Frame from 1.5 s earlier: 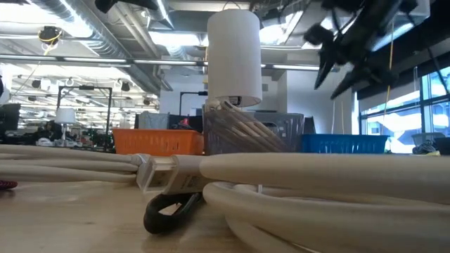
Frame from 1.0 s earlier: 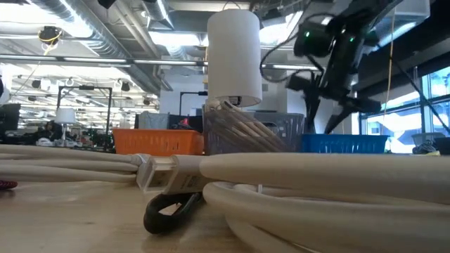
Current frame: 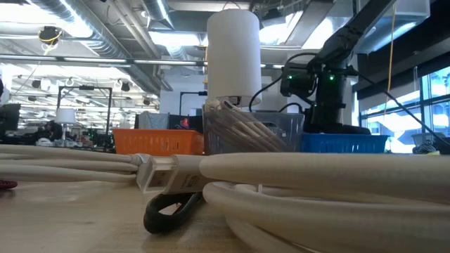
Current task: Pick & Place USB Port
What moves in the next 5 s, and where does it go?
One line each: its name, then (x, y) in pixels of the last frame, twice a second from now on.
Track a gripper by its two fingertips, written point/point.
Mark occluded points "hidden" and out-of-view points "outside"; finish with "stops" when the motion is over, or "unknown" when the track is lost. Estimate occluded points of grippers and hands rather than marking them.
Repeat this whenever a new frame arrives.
black bundled cable: hidden hidden hidden (317, 49) (316, 83) (313, 120) hidden hidden hidden hidden hidden
robot's left gripper: outside outside outside outside (156, 0)/outside stops
robot's right gripper: (314, 169)/(318, 170) (302, 131)/(303, 132) (302, 40)/(302, 40) (311, 54)/(312, 55) (306, 89)/(307, 89) (303, 120)/(304, 120) (303, 146)/(305, 147) (302, 153)/(307, 154) (293, 122)/(309, 124) (314, 78)/(327, 75) (347, 51)/(358, 52)

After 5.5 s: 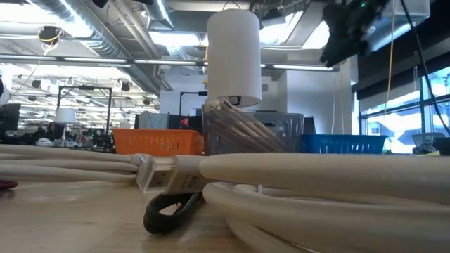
robot's left gripper: (153, 3)/outside (153, 4)/outside (153, 4)/outside (154, 8)/outside (163, 18)/(170, 9) stops
robot's right gripper: (320, 63)/(325, 68) (288, 97)/(291, 103) (271, 127)/(272, 130) (267, 142)/(268, 144) (258, 138)/(259, 139) (257, 145)/(258, 146) (251, 147)/(252, 148) (254, 151)/(255, 152) (254, 163)/(255, 163) (261, 157)/(261, 157) (278, 125)/(278, 125)

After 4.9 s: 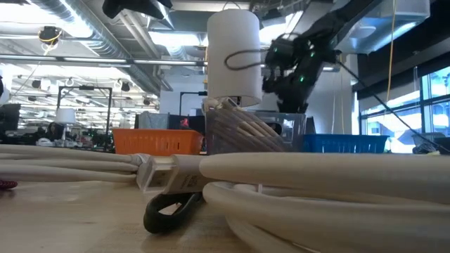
black coiled cable: hidden hidden hidden hidden hidden hidden hidden hidden hidden (182, 56) (166, 101)
robot's left gripper: (164, 18)/(171, 8) (169, 21)/(176, 11) outside outside outside outside outside outside (195, 3)/(196, 1) (192, 76)/(194, 75) (172, 131)/(174, 130)
robot's right gripper: (275, 136)/(275, 136) (284, 49)/(284, 49) outside outside outside outside outside (354, 6)/(360, 12) (362, 0)/(366, 5) stops

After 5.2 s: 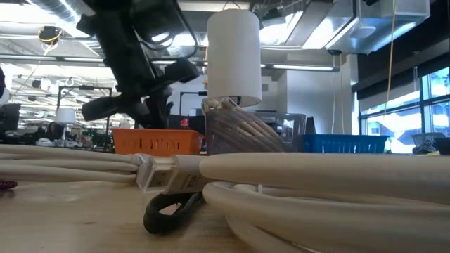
black coiled cable: (159, 119) (160, 135) (163, 141) hidden hidden hidden hidden hidden hidden hidden hidden
white coiled cable: (70, 164) (70, 164) (70, 164) (70, 164) (70, 164) (70, 164) (70, 164) (70, 164) (69, 164) (66, 164) (70, 96)
robot's left gripper: (162, 141)/(164, 140) (163, 155)/(166, 155) (173, 162)/(181, 158) (170, 152)/(187, 143) (176, 74)/(188, 60) outside (23, 33)/(23, 12) (46, 101)/(62, 100) (35, 154)/(54, 153) (6, 176)/(16, 177) (17, 142)/(20, 141)
robot's right gripper: (365, 1)/(368, 5) (363, 1)/(367, 5) (363, 1)/(367, 5) (363, 1)/(367, 5) (363, 1)/(367, 5) outside/(365, 3) outside/(363, 2) outside/(360, 4) stops

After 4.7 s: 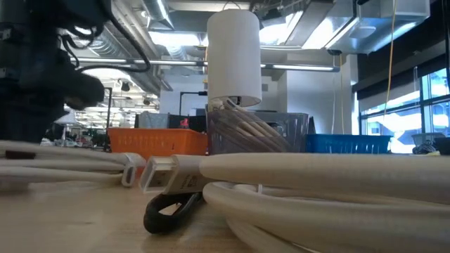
white coiled cable: (65, 164) (74, 51) hidden hidden hidden (233, 63) (239, 85) (245, 107) (246, 112) stops
robot's left gripper: (12, 171)/(15, 171) (48, 97)/(51, 94) outside (207, 22)/(208, 20) (216, 56)/(217, 54) (223, 82)/(224, 81) (229, 108)/(230, 108) (226, 119)/(229, 118) (223, 90)/(231, 85) outside (123, 0)/outside
robot's right gripper: (355, 0)/(359, 4) (355, 0)/(359, 4) (354, 0)/(359, 4) (353, 1)/(358, 4) (353, 1)/(357, 5) (353, 1)/(357, 5) (353, 1)/(357, 5) (353, 1)/(357, 5) (354, 2)/(358, 5) outside/(352, 3) outside/(368, 0)

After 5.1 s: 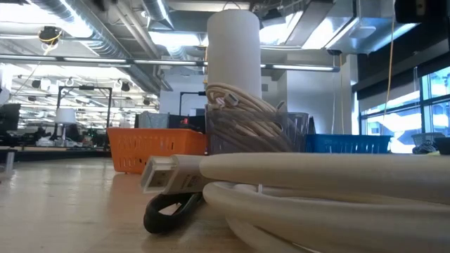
green bundled cable: hidden hidden hidden hidden hidden (398, 129) (355, 86) (327, 87) (323, 125) hidden hidden
robot's left gripper: (103, 13)/(112, 5) (71, 54)/(81, 47) (72, 64)/(80, 60) (79, 65)/(86, 62) (82, 65)/(90, 64) (90, 65)/(98, 63) (93, 65)/(100, 62) (96, 64)/(103, 61) (98, 63)/(105, 60) stops
robot's right gripper: outside (383, 13)/(388, 21) outside (431, 176)/outside (432, 191)/(435, 192) (375, 108)/(378, 109) (330, 80)/(332, 80) (303, 71)/(305, 71) (297, 123)/(299, 123) (308, 138)/(310, 139) (296, 129)/(312, 132)

